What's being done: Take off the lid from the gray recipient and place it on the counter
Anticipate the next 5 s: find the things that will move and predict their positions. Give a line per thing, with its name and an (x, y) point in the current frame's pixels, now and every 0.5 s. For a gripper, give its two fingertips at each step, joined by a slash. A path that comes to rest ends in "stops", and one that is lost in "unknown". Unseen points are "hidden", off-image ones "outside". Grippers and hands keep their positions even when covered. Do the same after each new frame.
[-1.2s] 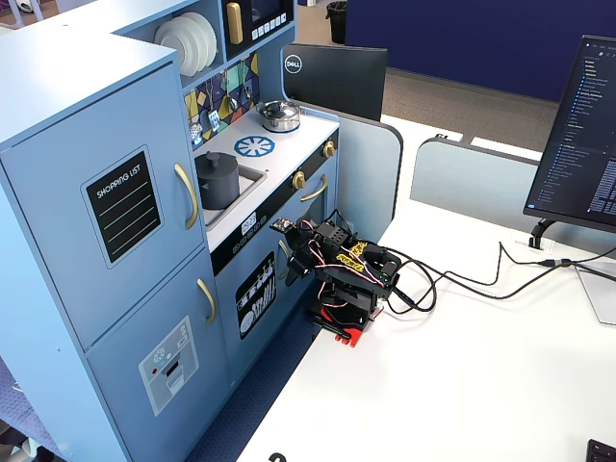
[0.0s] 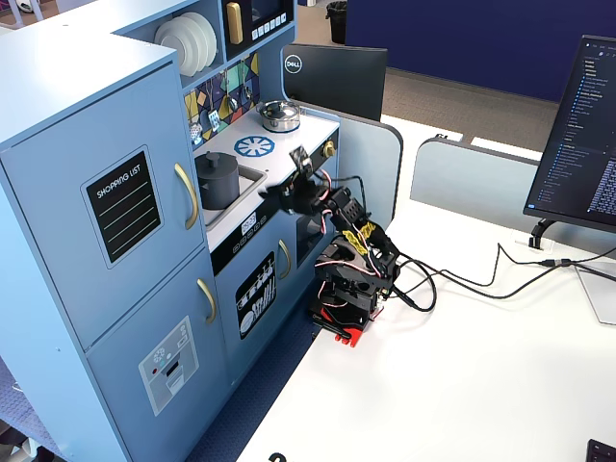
gray round lid: (216, 165) (216, 165) (216, 165) (216, 165) (228, 151) (241, 137) (258, 142) (269, 151) (270, 158) stops
black robot gripper: (259, 194)/(267, 189) (241, 186)/(249, 180) (224, 178)/(231, 171) (206, 170)/(213, 162) (221, 153)/(227, 146) (236, 135)/(241, 131) (254, 139)/(259, 136) (265, 149)/(270, 146) (261, 154)/(271, 151) (256, 149)/(272, 146) (262, 164)/(275, 161)

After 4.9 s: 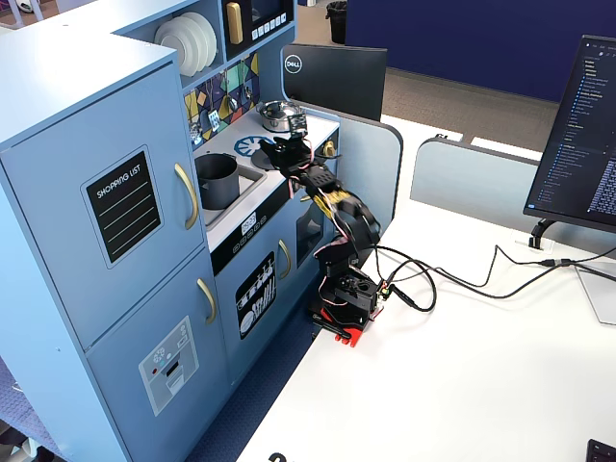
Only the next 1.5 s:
black robot gripper: (259, 142)/(274, 138) (276, 255)/(280, 252) (283, 276)/(286, 273) (286, 285)/(289, 283)

